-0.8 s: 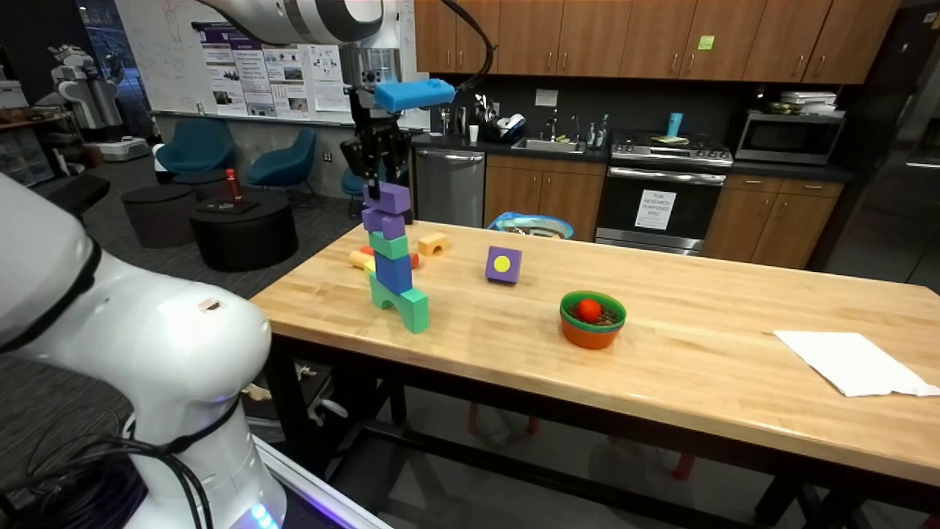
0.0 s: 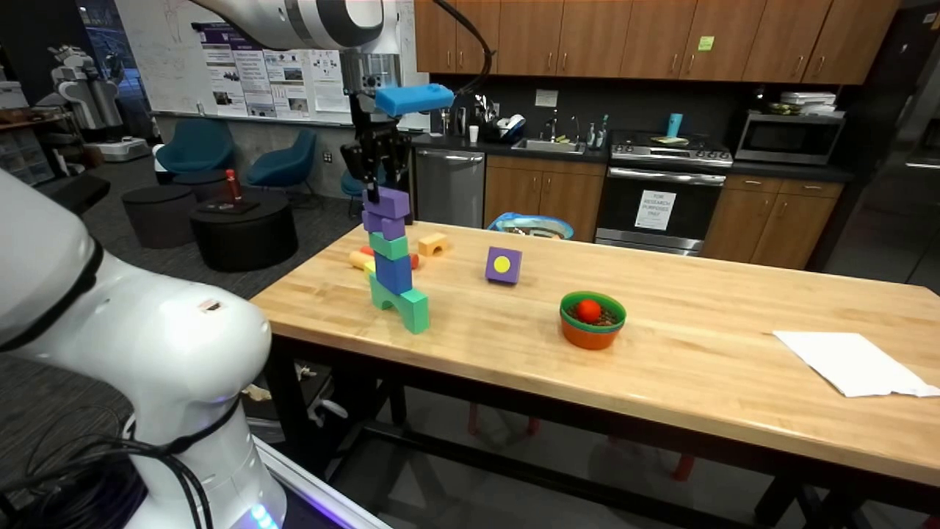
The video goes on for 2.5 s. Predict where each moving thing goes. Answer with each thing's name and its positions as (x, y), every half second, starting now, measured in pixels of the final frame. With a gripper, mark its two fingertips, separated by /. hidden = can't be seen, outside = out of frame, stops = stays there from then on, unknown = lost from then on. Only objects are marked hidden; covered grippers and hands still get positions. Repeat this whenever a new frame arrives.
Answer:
gripper: (393, 197)/(376, 203) (399, 189)/(367, 201) (399, 175)/(364, 189) (418, 145)/(376, 164) (472, 140)/(425, 163) (524, 177)/(476, 194)

